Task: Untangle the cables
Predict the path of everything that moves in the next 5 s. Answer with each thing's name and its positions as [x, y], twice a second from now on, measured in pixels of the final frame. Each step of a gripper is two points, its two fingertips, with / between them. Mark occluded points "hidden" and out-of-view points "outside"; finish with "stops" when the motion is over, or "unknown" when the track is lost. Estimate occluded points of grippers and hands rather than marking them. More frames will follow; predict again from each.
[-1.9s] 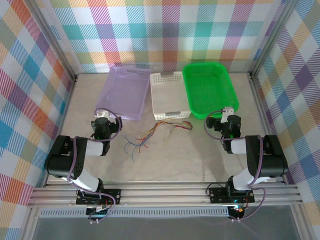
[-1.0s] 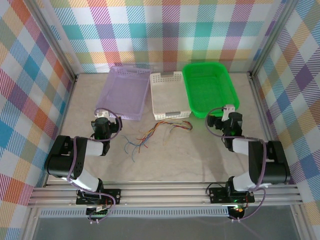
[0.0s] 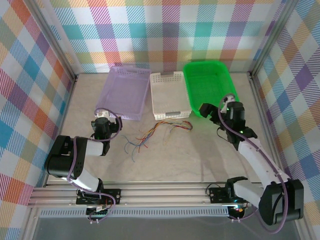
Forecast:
red cable: [162, 130] [162, 130] [162, 130] [162, 130] [162, 130] [162, 130] [163, 130] [165, 130] [169, 132] [162, 135] [160, 138]
red cable: [161, 131] [161, 131] [161, 131] [161, 131] [161, 131] [161, 131] [162, 132] [162, 131] [167, 134] [161, 139] [160, 141]
blue cables: [150, 136] [150, 136] [150, 136] [150, 136] [150, 136] [150, 137] [151, 137] [151, 137] [158, 142] [158, 140] [157, 142]
robot's left gripper: [99, 120]/[116, 118] [99, 120]/[116, 118] [99, 120]/[116, 118] [99, 120]/[116, 118] [99, 120]/[116, 118] [99, 120]/[116, 118] [98, 119]/[115, 116] [90, 119]/[107, 112] [87, 133]/[99, 121] [115, 132]/[125, 125] [136, 137]/[146, 136]
robot's right gripper: [203, 107]/[216, 113] [190, 121]/[204, 127] [178, 135]/[191, 143] [178, 128]/[189, 138] [181, 122]/[188, 131] [184, 123]/[187, 128] [186, 124]/[186, 124] [186, 119]/[186, 119] [185, 116]/[185, 116] [174, 111]/[174, 111] [166, 112]/[166, 112]

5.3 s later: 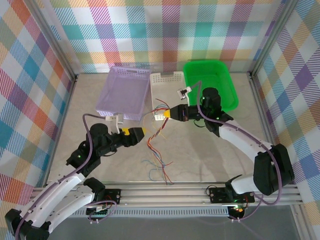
red cable: [159, 140] [159, 142] [158, 143] [157, 145] [155, 144] [152, 137] [151, 134] [149, 133] [150, 130] [157, 125] [166, 124]
red cable: [159, 143] [159, 145] [159, 146] [158, 148] [156, 146] [153, 137] [152, 133] [151, 131] [151, 129] [158, 125] [167, 125]
blue cables: [157, 144] [157, 145] [156, 146] [155, 147] [153, 145] [151, 142] [149, 140] [147, 139] [147, 136] [154, 131] [163, 129]
yellow cables: [154, 134] [155, 136] [154, 138] [153, 139] [151, 138] [148, 135] [146, 134] [144, 133] [144, 130] [147, 126] [153, 127]
robot's left gripper: [134, 129]/[145, 129] [142, 121]/[153, 123] [145, 123]/[156, 126] [150, 123]/[152, 123] [148, 119]/[149, 120] [140, 114]/[141, 114] [137, 112]/[137, 112] [135, 112]/[135, 112] [131, 113]/[131, 112] [129, 120]/[129, 120] [137, 128]/[137, 128]
robot's right gripper: [164, 114]/[164, 114] [163, 118]/[163, 118] [159, 122]/[159, 122] [157, 124]/[157, 124] [156, 122]/[156, 122] [161, 122]/[162, 120] [146, 147]/[150, 142] [140, 146]/[147, 139] [150, 140]/[150, 140] [167, 129]/[167, 129] [180, 123]/[180, 123]

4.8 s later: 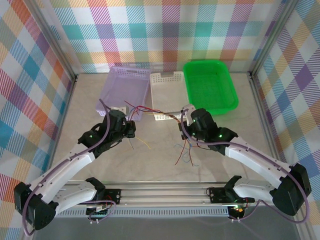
red cable: [166, 123] [167, 125] [171, 140] stops
red cable: [166, 125] [169, 127] [173, 142] stops
blue cables: [162, 128] [164, 130] [170, 145] stops
yellow cables: [151, 126] [154, 128] [161, 140] stops
robot's left gripper: [133, 125]/[133, 125] [140, 129]/[140, 129] [145, 129]/[145, 129] [147, 129]/[148, 129] stops
robot's right gripper: [180, 123]/[180, 123] [177, 127]/[179, 126] [173, 129]/[178, 127] [166, 132]/[170, 130] [165, 131]/[167, 130] [166, 130]/[167, 129] [166, 130]/[166, 130] [164, 130]/[166, 129] [165, 129]/[165, 129] [165, 130]/[168, 128] [164, 129]/[168, 127]

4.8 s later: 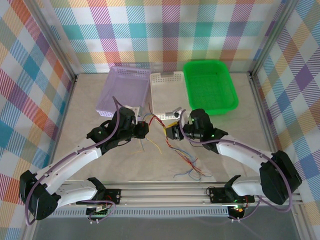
red cable: [171, 142] [171, 143] [170, 144] [165, 142] [159, 140] [159, 140] [168, 144] [173, 147] stops
red cable: [173, 143] [172, 144] [171, 146] [166, 144] [160, 141] [160, 141] [169, 145] [174, 148] stops
blue cables: [170, 146] [169, 148] [168, 149] [163, 146] [158, 143] [158, 143] [164, 147] [168, 149] stops
yellow cables: [161, 140] [161, 141] [160, 142] [154, 141] [148, 138] [146, 138] [154, 141] [158, 143] stops
robot's left gripper: [148, 127]/[148, 127] [148, 127]/[148, 127] [148, 127]/[149, 127] [143, 130]/[143, 130] [125, 123]/[125, 123] [131, 126]/[131, 126] [142, 130]/[142, 130] [142, 131]/[143, 131] [143, 132]/[143, 132] stops
robot's right gripper: [164, 130]/[167, 127] [163, 131]/[166, 128] [164, 130]/[164, 130] [171, 125]/[171, 125] [187, 119]/[187, 119] [177, 126]/[182, 124] [162, 122]/[167, 119] [155, 128]/[160, 125] [155, 127]/[159, 125] stops

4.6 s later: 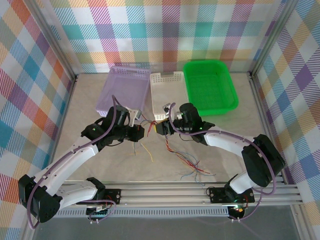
red cable: [173, 147] [174, 148] [175, 149] [175, 149] [175, 149] [173, 150] [167, 136] [180, 126] [197, 118] [210, 121] [235, 123]
red cable: [174, 148] [175, 148] [176, 149] [176, 149] [176, 149] [174, 151] [161, 142] [173, 131] [193, 119] [203, 124] [218, 131]
blue cables: [168, 149] [169, 150] [170, 150] [170, 151] [170, 151] [168, 151] [152, 144] [149, 135] [149, 127] [144, 129] [126, 134]
yellow cables: [158, 143] [159, 144] [159, 145] [159, 145] [159, 145] [158, 145] [147, 140] [141, 135] [138, 131] [134, 131] [122, 136]
robot's left gripper: [144, 132]/[144, 132] [145, 133]/[145, 133] [144, 135]/[145, 135] [145, 135]/[145, 135] [145, 135]/[145, 135] [144, 134]/[145, 134] [137, 135]/[137, 135] [128, 130]/[128, 130] [124, 131]/[124, 131] [117, 131]/[118, 131] [112, 132]/[112, 132]
robot's right gripper: [154, 126]/[158, 124] [155, 125]/[160, 122] [156, 123]/[161, 120] [156, 125]/[161, 123] [157, 125]/[160, 123] [158, 125]/[159, 124] [182, 112]/[182, 112] [204, 108]/[204, 108] [228, 111]/[228, 111] [247, 116]/[247, 116] [264, 119]/[264, 119]

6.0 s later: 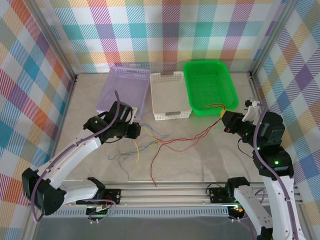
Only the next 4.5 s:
red cable: [193, 133] [191, 132] [187, 133] [179, 135] [171, 137] [166, 138] [161, 140] [159, 140] [159, 141] [161, 136]
blue cables: [138, 146] [137, 150] [139, 152] [137, 153] [134, 154] [134, 154] [134, 154] [134, 154] [134, 154] [137, 154]
yellow cables: [139, 143] [136, 148] [136, 147] [134, 147] [132, 148] [132, 148] [132, 148] [131, 148] [131, 148] [138, 146]
robot's left gripper: [137, 130]/[138, 131] [147, 129]/[152, 130] [145, 129]/[155, 132] [152, 130]/[163, 136] [158, 138]/[168, 143] [160, 136]/[170, 142] [162, 137]/[170, 142] [166, 140]/[167, 141] [166, 139]/[166, 139] [168, 137]/[168, 137]
robot's right gripper: [223, 110]/[223, 110] [218, 109]/[218, 109] [217, 109]/[217, 109] [206, 109]/[206, 109] [191, 109]/[191, 109] [186, 109]/[186, 109] [178, 110]/[178, 110] [177, 109]/[177, 109] [177, 112]/[177, 112] [176, 115]/[177, 115]

